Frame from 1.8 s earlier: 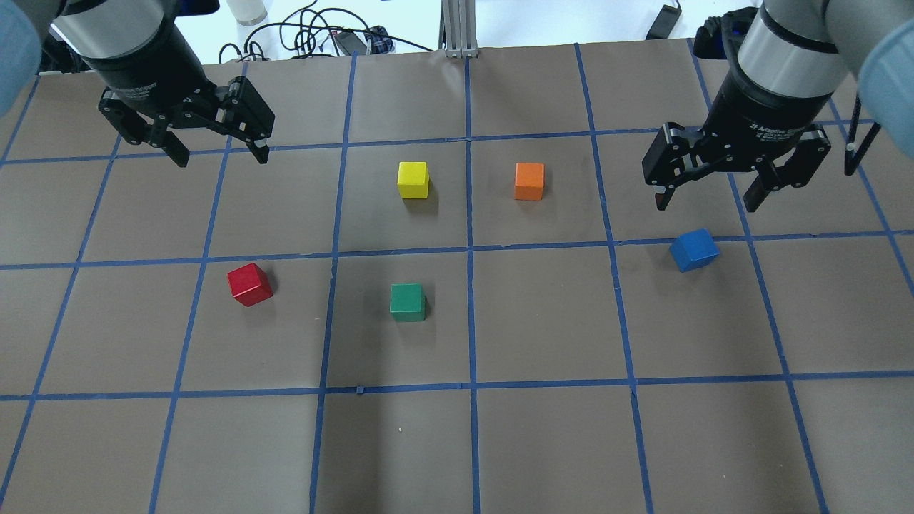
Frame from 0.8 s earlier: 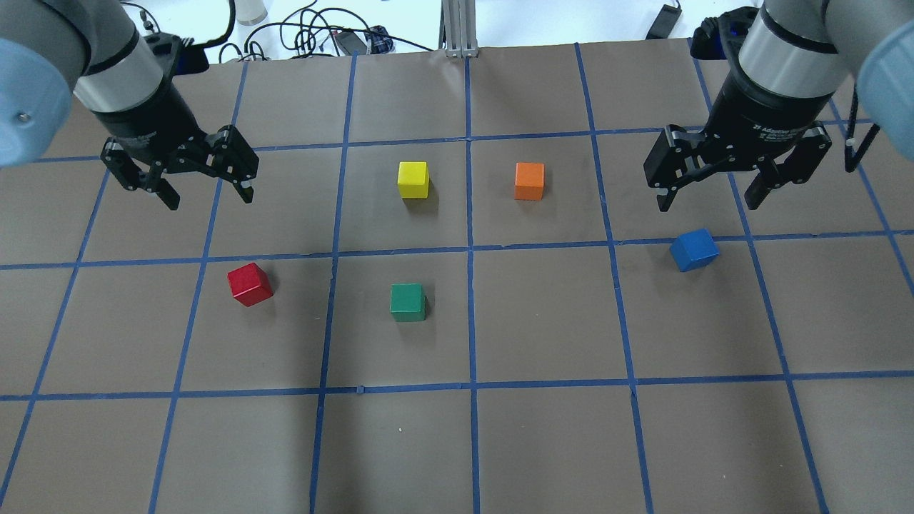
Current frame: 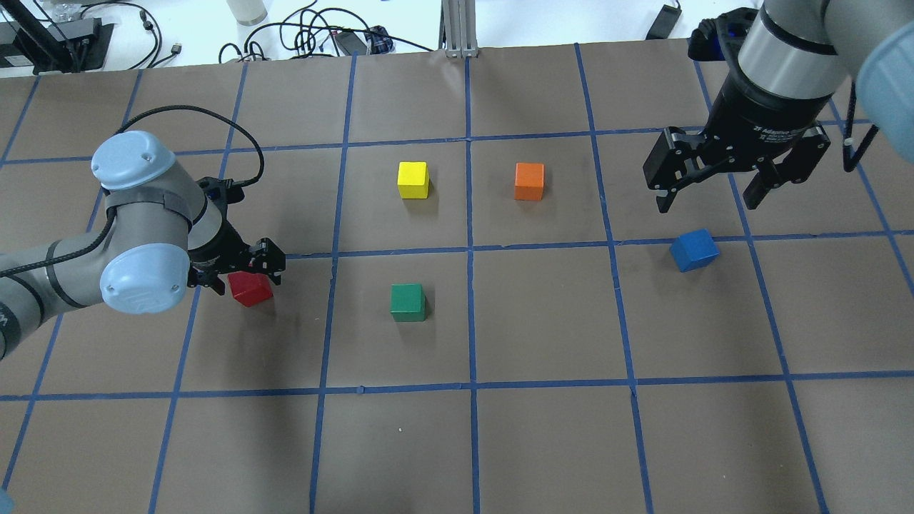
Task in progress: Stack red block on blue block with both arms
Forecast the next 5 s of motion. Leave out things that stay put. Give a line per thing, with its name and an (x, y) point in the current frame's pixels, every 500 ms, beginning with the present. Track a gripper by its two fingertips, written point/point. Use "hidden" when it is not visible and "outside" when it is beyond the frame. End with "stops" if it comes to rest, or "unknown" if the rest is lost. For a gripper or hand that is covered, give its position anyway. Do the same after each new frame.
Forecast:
red block: (250, 284) (250, 280) (326, 257) (411, 232) (466, 244) (475, 244) stops
robot's left gripper: (225, 288)/(276, 279) (232, 283)/(269, 278) (270, 256)/(301, 253) (392, 233)/(422, 231) (454, 245)/(484, 242) (426, 200)/(478, 194) (265, 140)/(329, 141) (196, 163)/(268, 166) (218, 166)/(288, 169) (220, 169)/(290, 173) (232, 170)/(302, 174)
robot's right gripper: (664, 206)/(744, 203) (665, 206)/(745, 202) (670, 204)/(750, 201) (681, 202)/(761, 199) (682, 202)/(761, 198) (681, 201)/(760, 197) (682, 200)/(761, 196) (687, 200)/(766, 195) (687, 199)/(766, 195) (686, 196)/(765, 192) (666, 177)/(741, 176)

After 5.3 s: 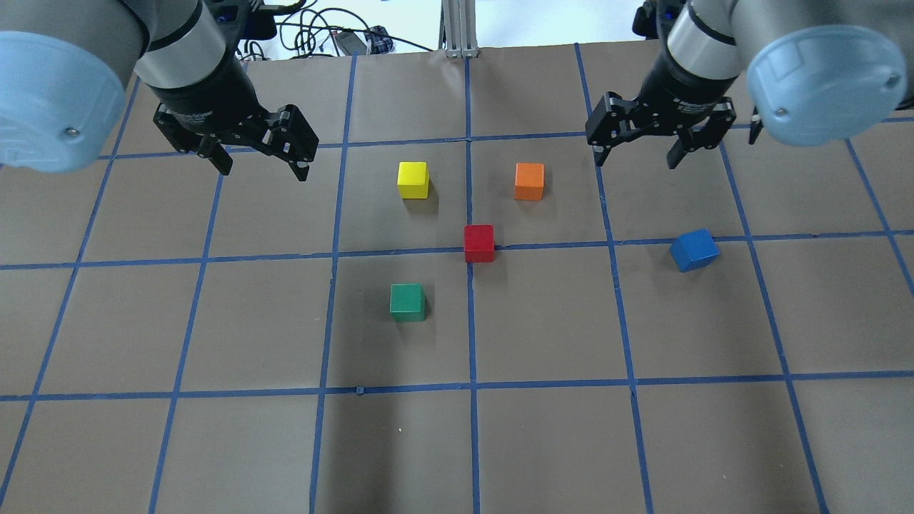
red block: (480, 243) (480, 243) (480, 243) (480, 243) (480, 243) (480, 242) (476, 236) (554, 193) (666, 195) (720, 222) (715, 232)
robot's right gripper: (603, 161)/(670, 163) (510, 174)/(568, 176) (483, 203)/(537, 203) (462, 219)/(514, 221) (458, 231)/(508, 232) (458, 236)/(504, 239) (463, 231)/(493, 233) (532, 188)/(564, 192) (651, 189)/(685, 191) (702, 218)/(735, 214) (697, 231)/(728, 225)

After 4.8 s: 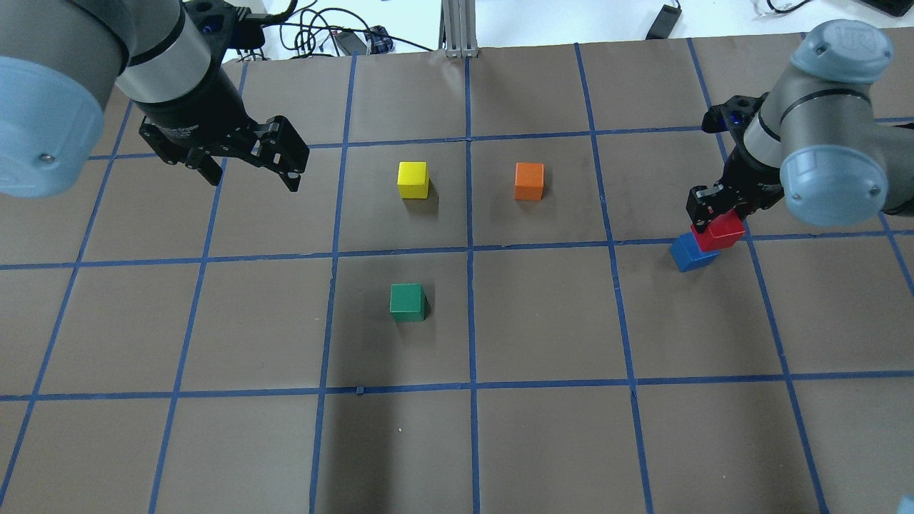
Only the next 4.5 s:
robot's right gripper: (701, 227)/(732, 221) (696, 231)/(727, 224) (693, 231)/(724, 225) (692, 233)/(723, 228) (686, 234)/(730, 226) (693, 215)/(750, 208) (703, 196)/(774, 196) (644, 193)/(717, 195) (620, 195)/(694, 203) (632, 194)/(708, 201)

